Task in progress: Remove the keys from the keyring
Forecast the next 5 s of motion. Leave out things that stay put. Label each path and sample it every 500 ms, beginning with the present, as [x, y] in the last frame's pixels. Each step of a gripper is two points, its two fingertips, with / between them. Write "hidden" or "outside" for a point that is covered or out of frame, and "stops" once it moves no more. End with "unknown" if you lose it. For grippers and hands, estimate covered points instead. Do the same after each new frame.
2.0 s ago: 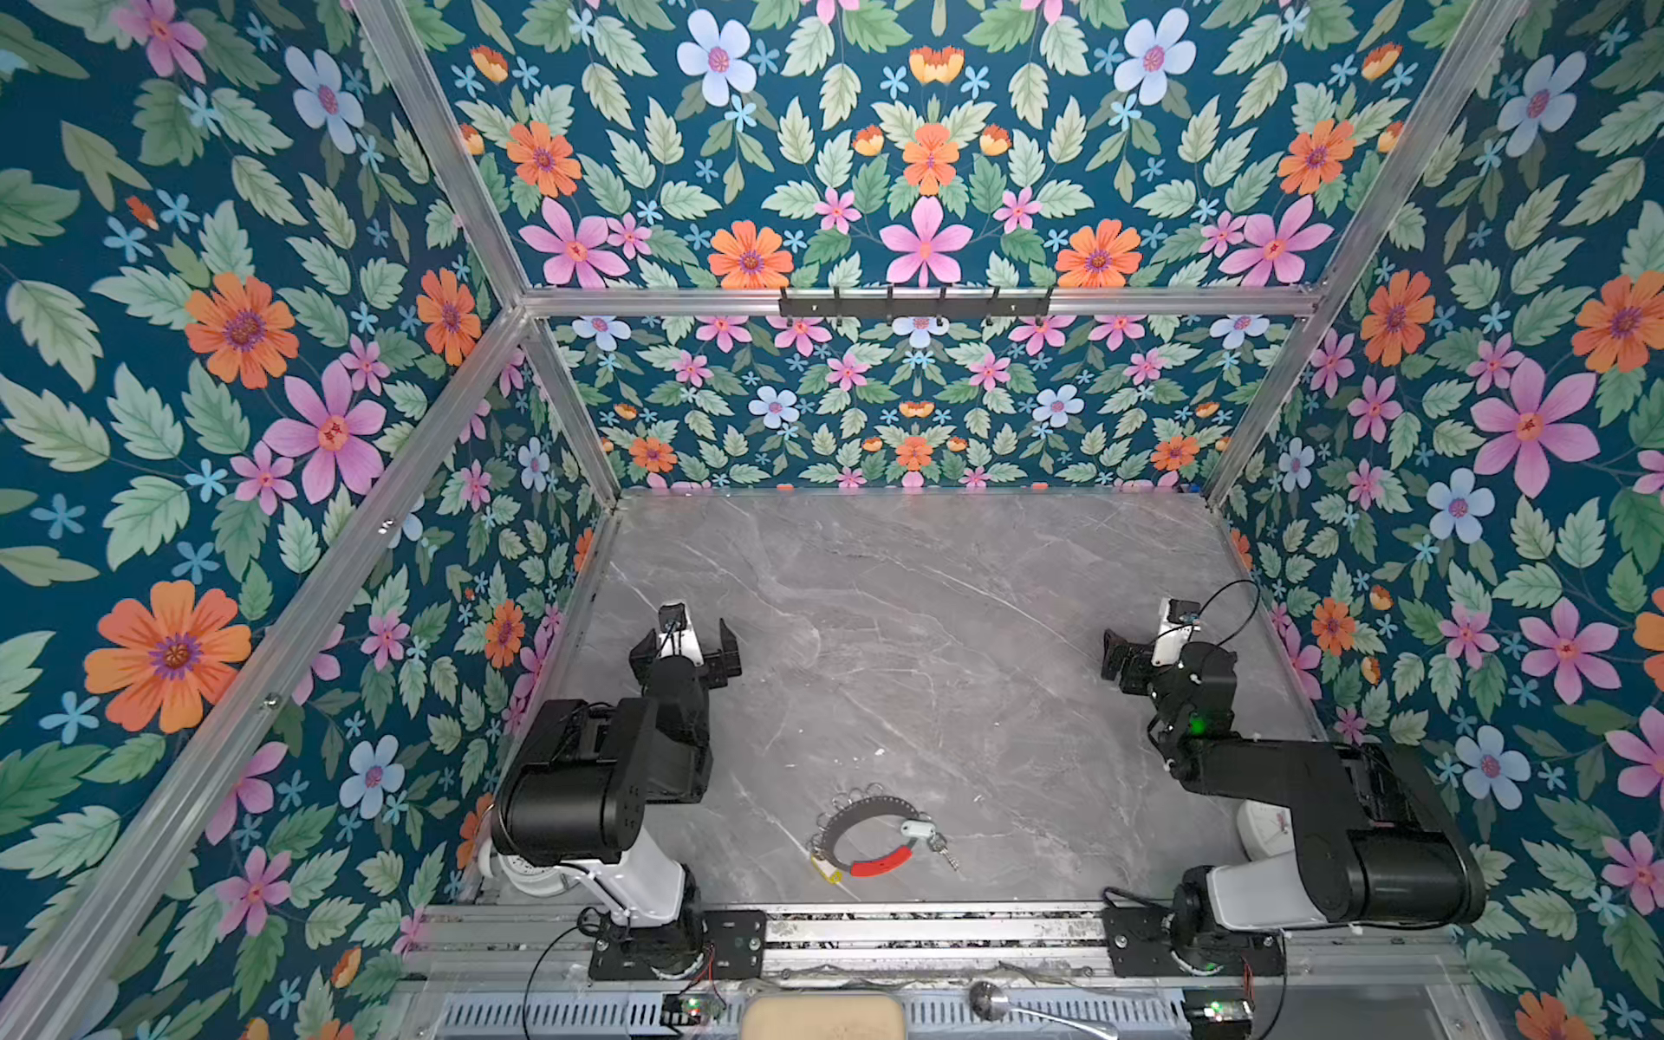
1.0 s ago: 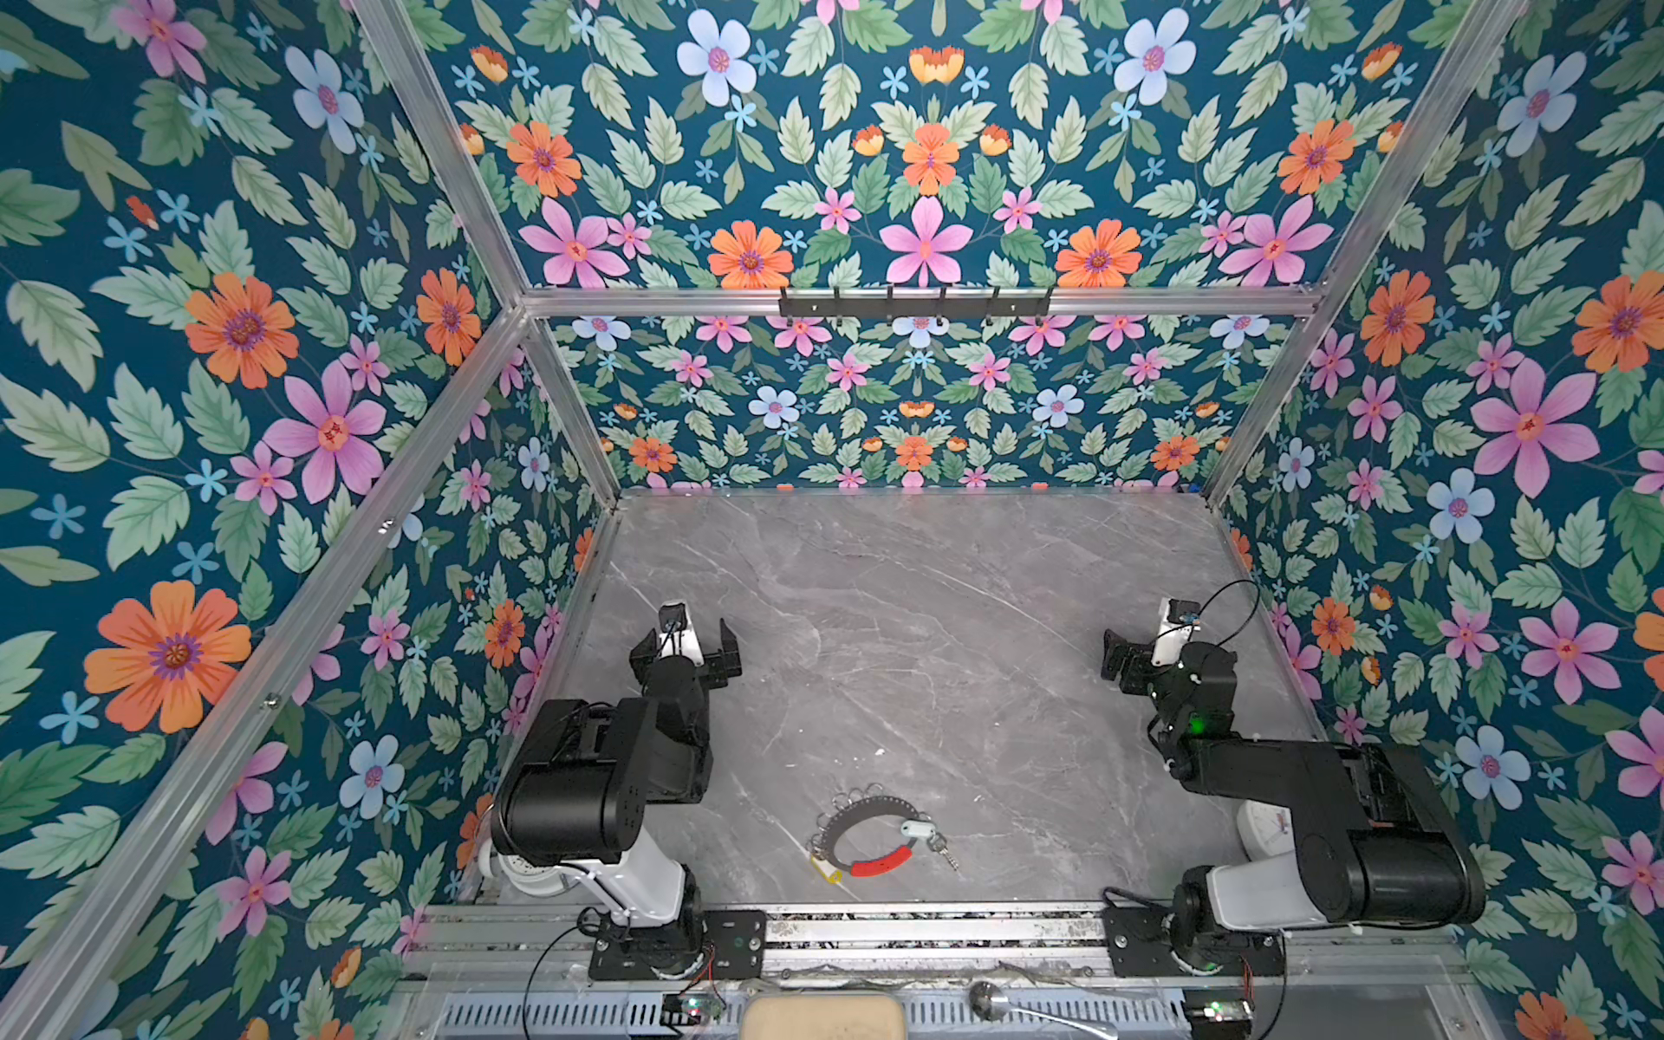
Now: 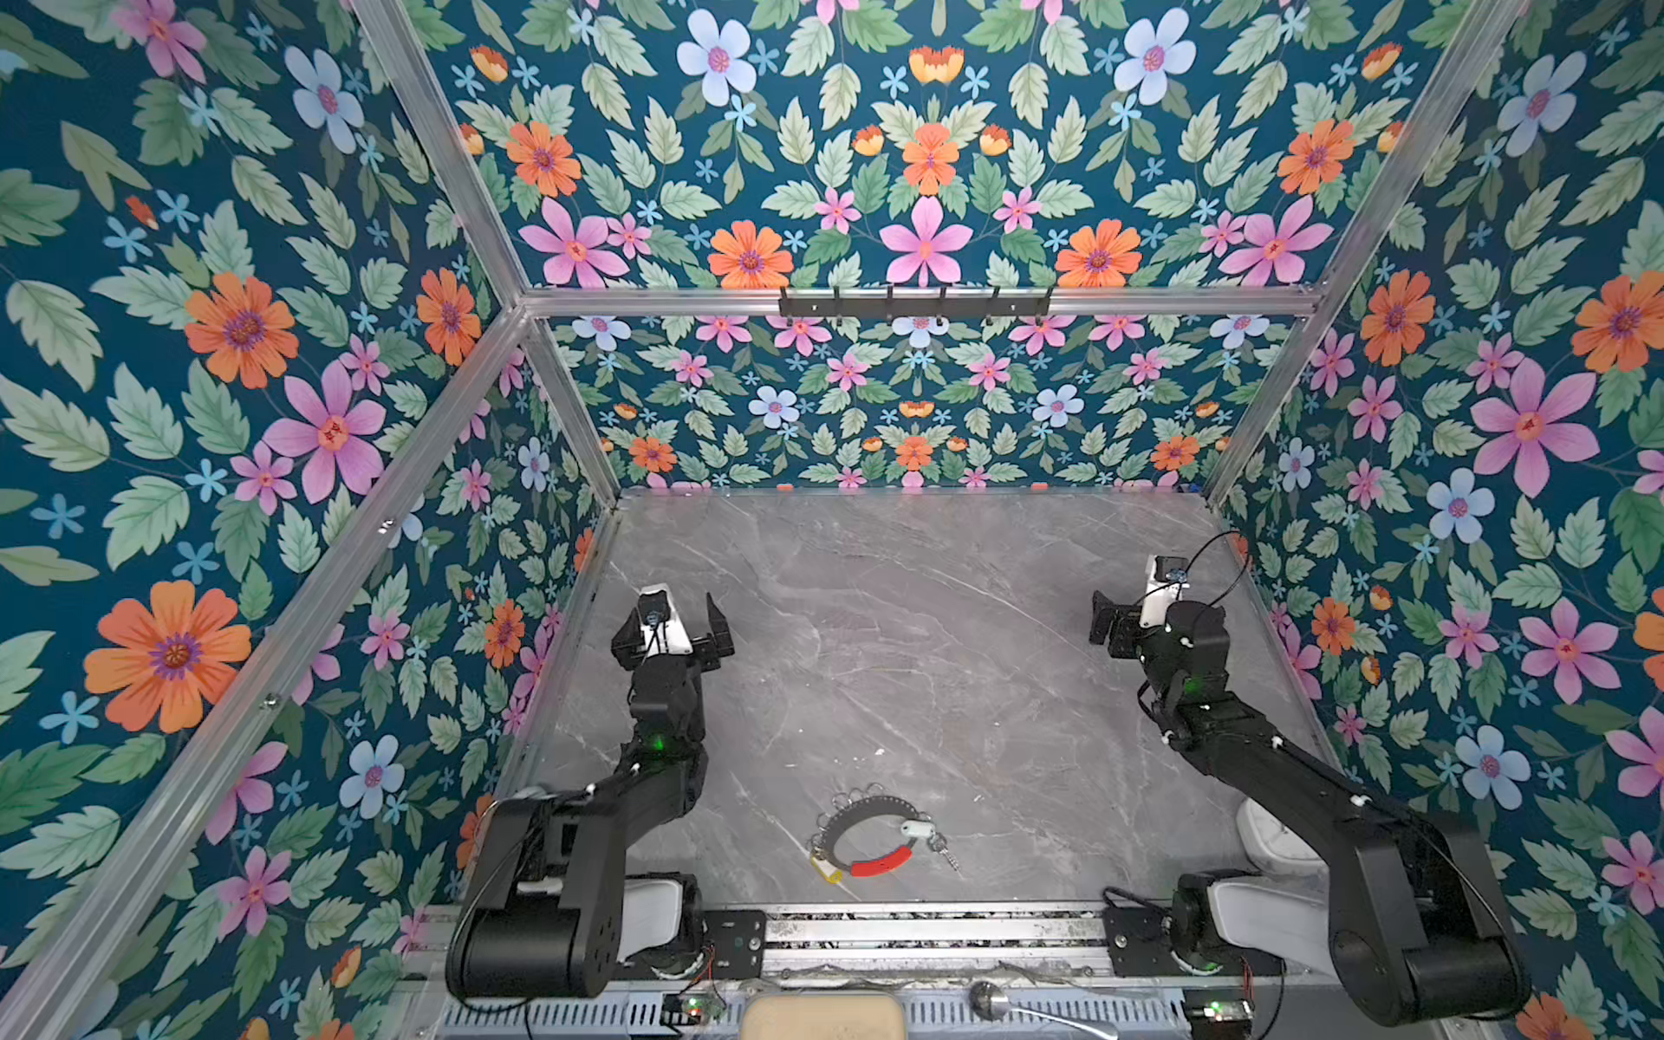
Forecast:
robot's left gripper: [635, 611]/[703, 597] [640, 624]/[679, 584] [765, 624]/[798, 607] [834, 718]/[862, 715] [837, 756]/[864, 756] [839, 768]/[866, 768] [846, 767]/[872, 769] [857, 764]/[886, 768] [882, 777]/[913, 788] [900, 776]/[937, 803] [891, 782]/[922, 807]
robot's right gripper: [1100, 595]/[1165, 599] [1072, 626]/[1121, 651] [951, 720]/[991, 709] [908, 780]/[938, 760] [905, 833]/[930, 807] [913, 840]/[928, 820] [917, 833]/[920, 830] [925, 799]/[926, 798] [934, 765]/[935, 764] stops

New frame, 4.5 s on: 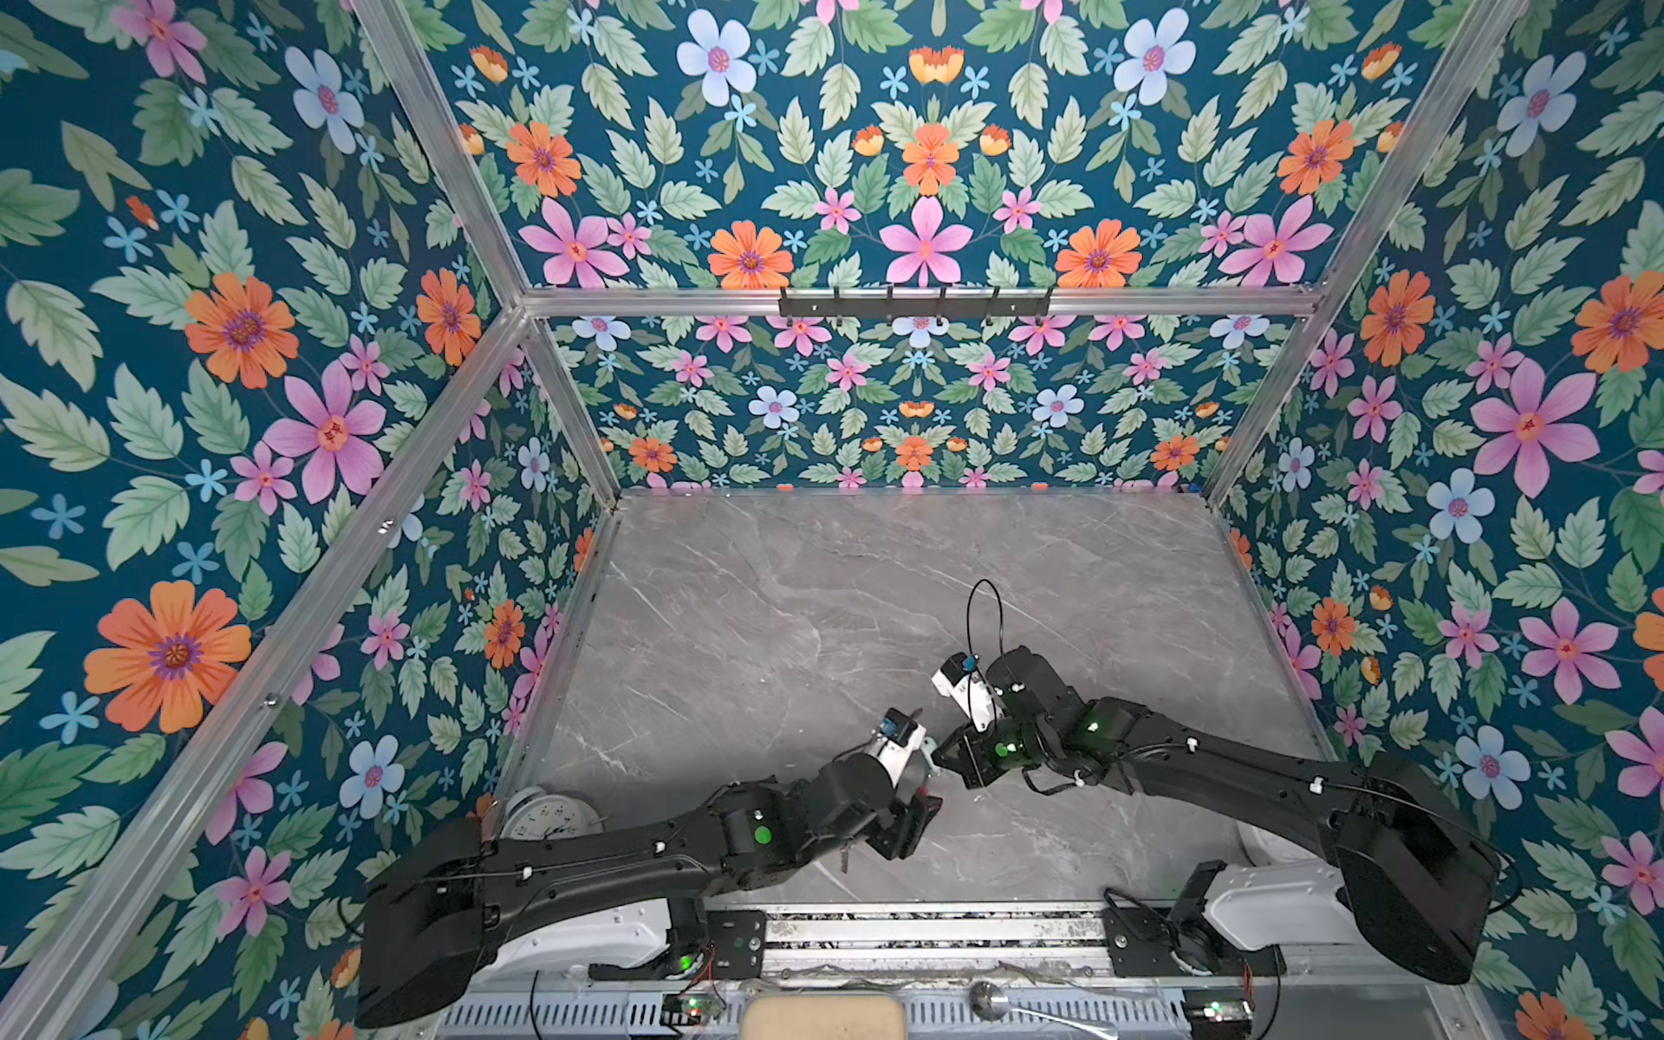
large metal keyring with red grip and keys: [879, 806] hidden hidden hidden hidden [915, 679] [936, 655] [946, 666] [928, 682] stops
robot's left gripper: [903, 778]/[940, 806] [890, 782]/[921, 806] [902, 792]/[907, 796] [925, 782]/[927, 784] [927, 740]/[929, 742] [921, 682]/[923, 683] [946, 659]/[948, 660] [947, 670]/[949, 671] [918, 690]/[920, 691] [918, 681]/[919, 683] [923, 696]/[925, 698]
robot's right gripper: [936, 760]/[936, 759] [935, 756]/[935, 756] [933, 756]/[933, 756] [940, 736]/[967, 720] [1001, 707]/[1033, 694] [990, 724]/[1018, 704] [981, 734]/[1007, 711] [983, 751]/[1005, 725] [980, 735]/[1002, 710] [994, 719]/[1004, 692] [999, 739]/[1003, 710]

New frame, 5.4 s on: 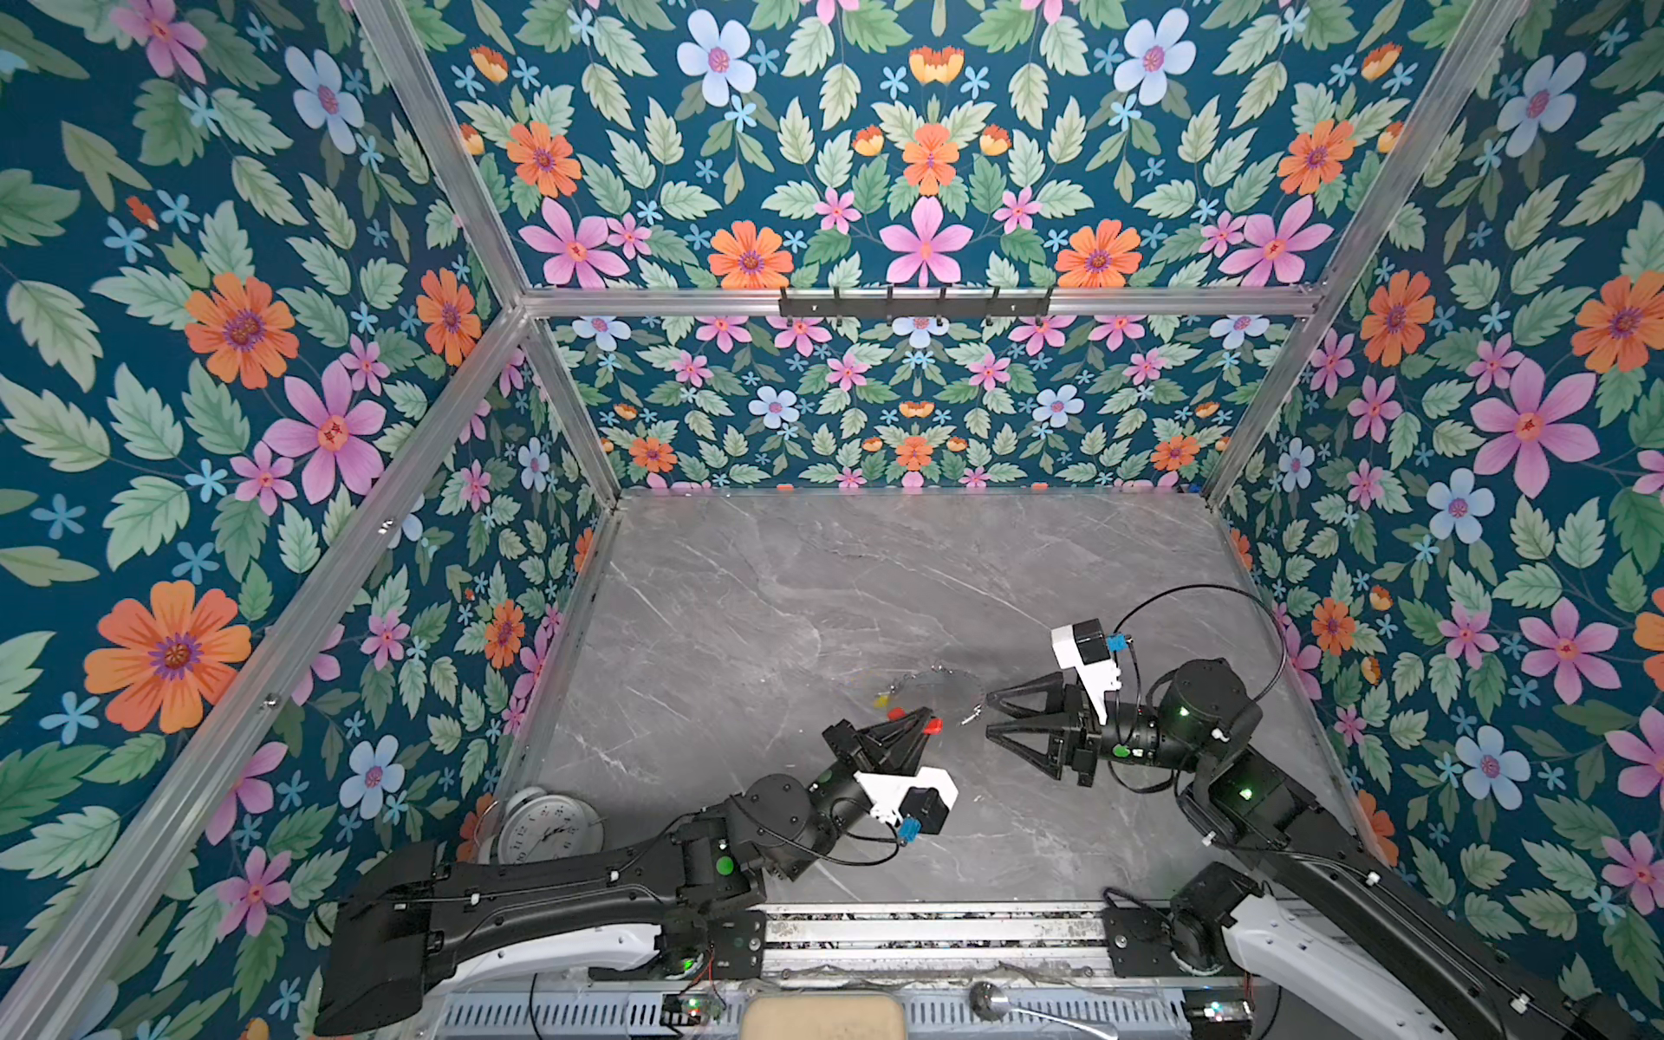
large metal keyring with red grip and keys: [931, 699] [932, 698] [933, 697] [937, 698] [944, 702] [983, 733] [970, 726] [958, 721] [965, 736] [983, 749] [965, 733]
robot's left gripper: [931, 713]/[932, 715] [932, 719]/[934, 721] [932, 717]/[933, 719] [931, 696]/[945, 718] [940, 681]/[965, 715] [944, 731]/[963, 764] [934, 663]/[955, 689] [953, 674]/[959, 693] stops
robot's right gripper: [987, 728]/[989, 700] [982, 727]/[980, 707] [981, 719]/[980, 718] [986, 702]/[986, 701] [993, 681]/[994, 681] [998, 690]/[999, 690] [981, 675]/[981, 674] stops

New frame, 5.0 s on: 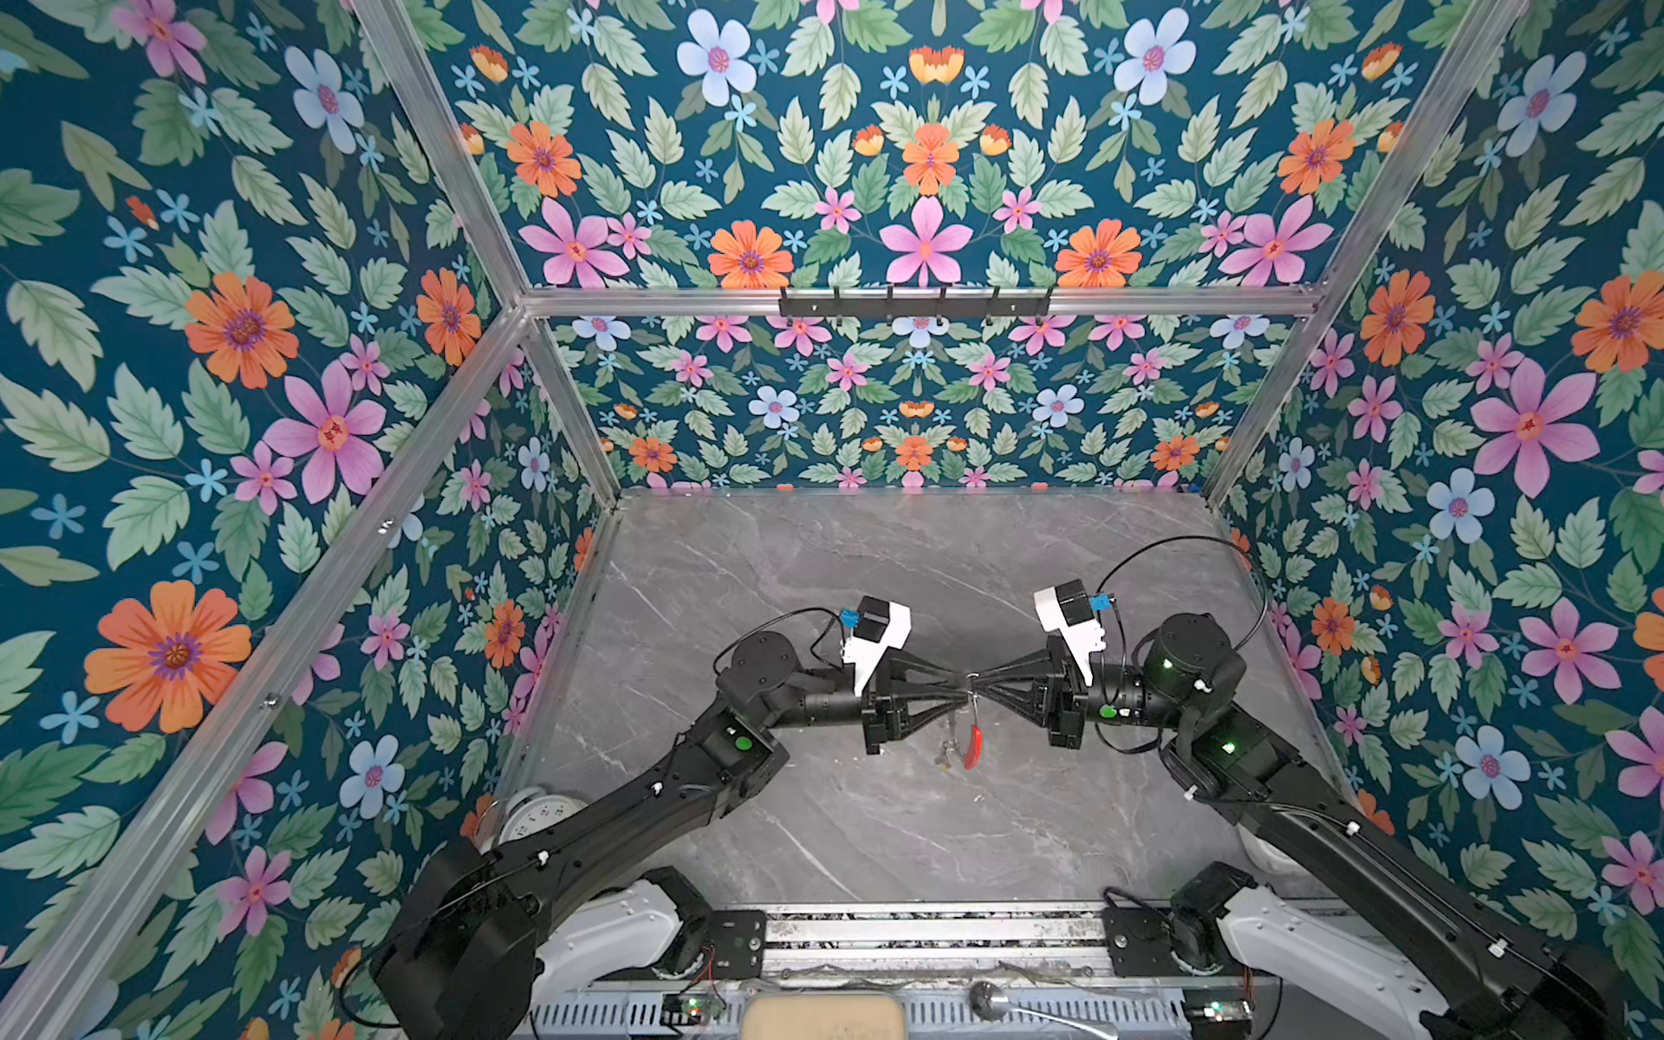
large metal keyring with red grip and keys: [965, 733] [958, 735] [963, 740] [960, 731] [950, 686] [971, 680] [979, 693] [966, 686] [956, 694] [967, 726] [958, 724]
robot's left gripper: [963, 680]/[965, 695] [962, 677]/[964, 687] [966, 682]/[966, 683] [955, 669]/[955, 669] [962, 638]/[962, 638] [969, 631]/[969, 631] [962, 637]/[962, 637] [961, 640]/[961, 640] [955, 658]/[955, 658] [958, 669]/[958, 669] [972, 675]/[972, 675]
robot's right gripper: [974, 682]/[974, 681] [971, 685]/[971, 684] [969, 680]/[969, 680] [992, 682]/[1000, 649] [1011, 665]/[1037, 642] [1018, 665]/[1051, 649] [1024, 661]/[1062, 648] [1014, 664]/[1045, 644] [991, 674]/[1004, 644] [986, 681]/[990, 650] [995, 686]/[1000, 661]

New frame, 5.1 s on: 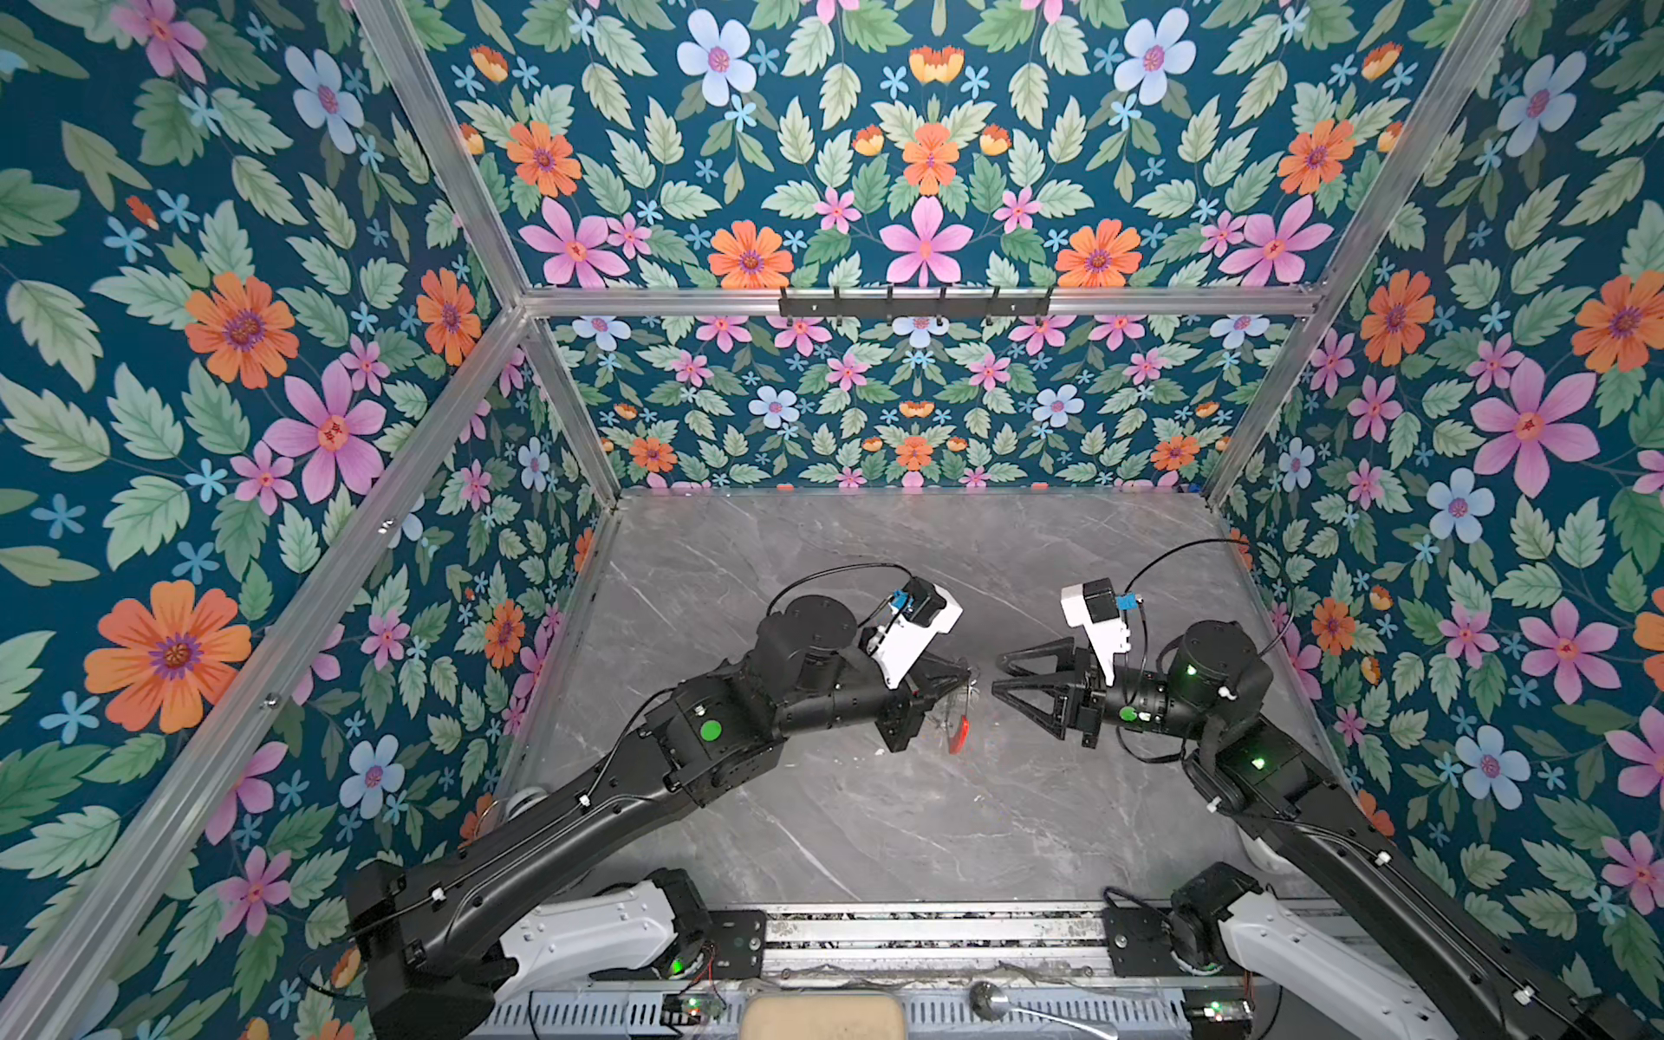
large metal keyring with red grip and keys: [954, 720] [970, 736] [966, 736] [972, 750] [976, 730] [977, 716] [980, 725] [977, 747] [978, 737] [976, 712] [977, 717]
robot's left gripper: [971, 678]/[971, 678] [967, 684]/[967, 684] [969, 688]/[969, 688] [951, 672]/[963, 689] [951, 663]/[962, 683] [965, 667]/[974, 689] [970, 666]/[976, 680] [982, 674]/[985, 683] [988, 673]/[988, 673] [993, 653]/[993, 653] [992, 658]/[992, 658]
robot's right gripper: [994, 686]/[999, 662] [983, 693]/[982, 674] [969, 692]/[967, 682] [968, 688]/[968, 687] [981, 670]/[981, 670] [987, 667]/[987, 666] [985, 673]/[985, 673] [984, 677]/[983, 676] [987, 674]/[987, 672] [1004, 695]/[1010, 666] [993, 708]/[1002, 676]

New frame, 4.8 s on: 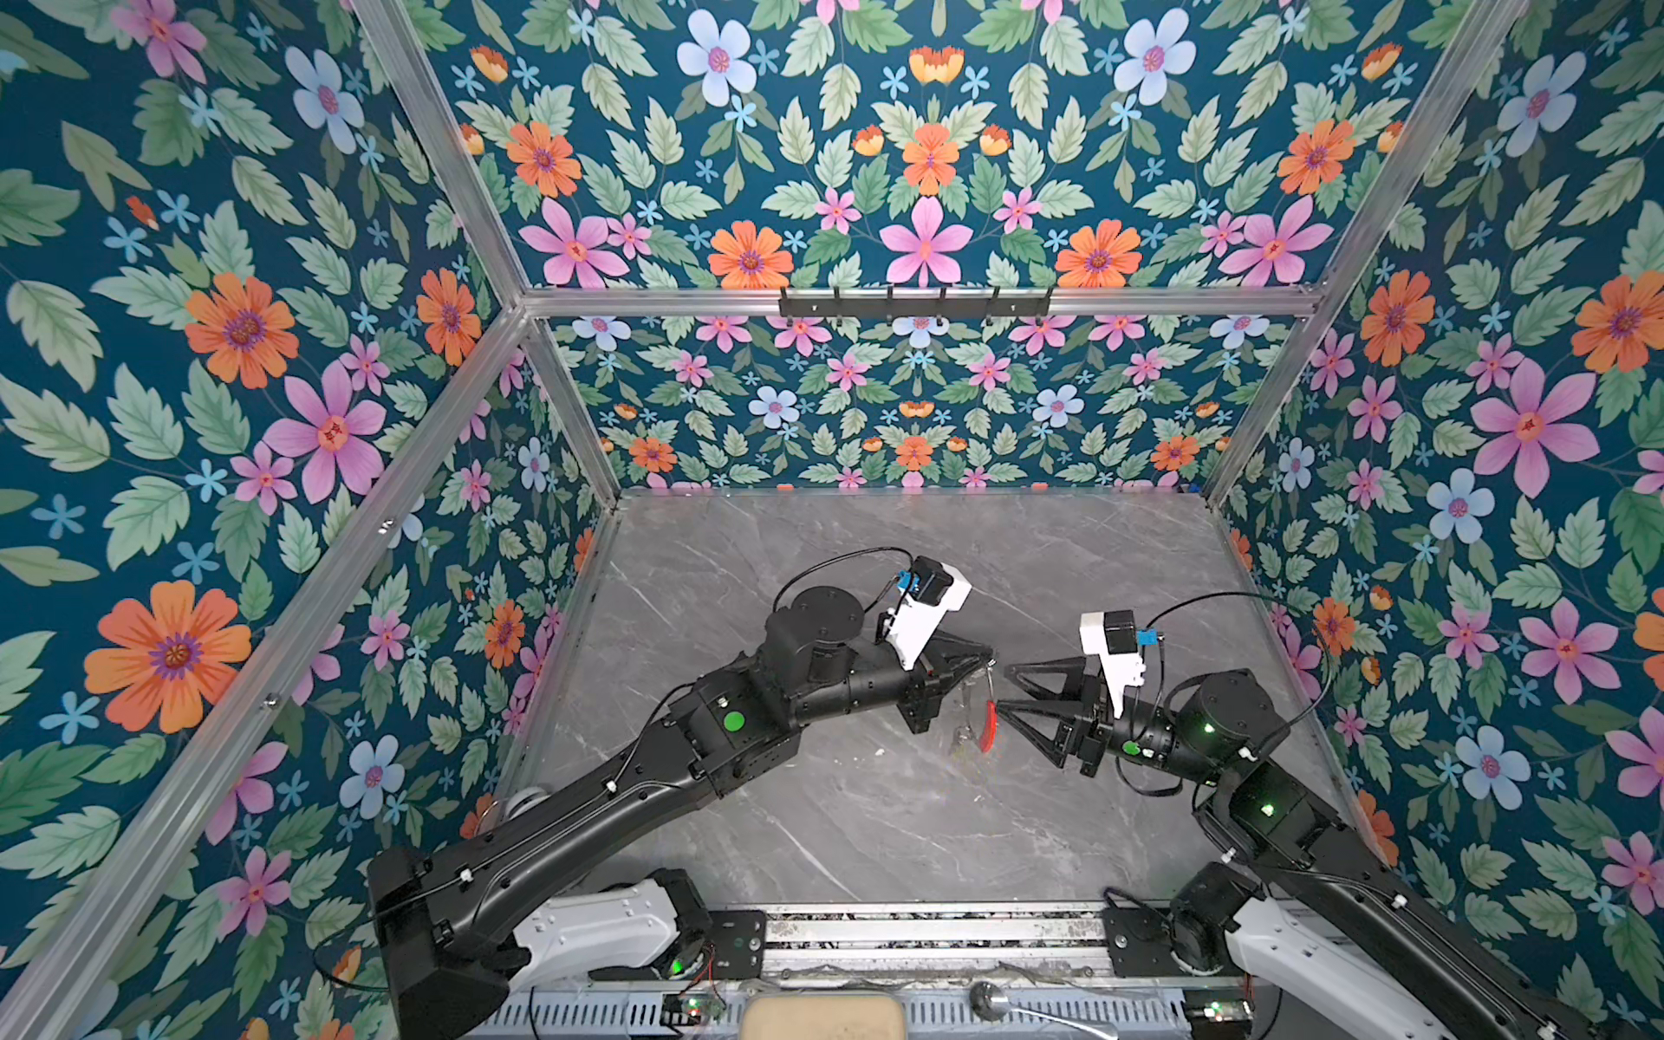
large metal keyring with red grip and keys: [978, 712] [976, 723] [974, 734] [974, 741] [978, 739] [979, 742] [974, 760] [971, 774] [971, 778] [968, 762] [979, 734]
robot's left gripper: [992, 655]/[992, 655] [990, 662]/[990, 662] [988, 671]/[988, 671] [994, 679]/[994, 679] [991, 680]/[991, 680] [983, 691]/[983, 691] [984, 712]/[984, 712] [983, 737]/[983, 737] [976, 745]/[976, 745] [971, 717]/[971, 717] [975, 671]/[975, 671]
robot's right gripper: [998, 704]/[1006, 673] [1002, 705]/[1013, 674] [998, 709]/[1011, 678] [978, 714]/[984, 689] [976, 705]/[976, 703] [987, 704]/[987, 703] [990, 703]/[990, 702] [984, 716]/[984, 714] [975, 722]/[974, 721] [974, 713]/[974, 711] [979, 697]/[980, 696]

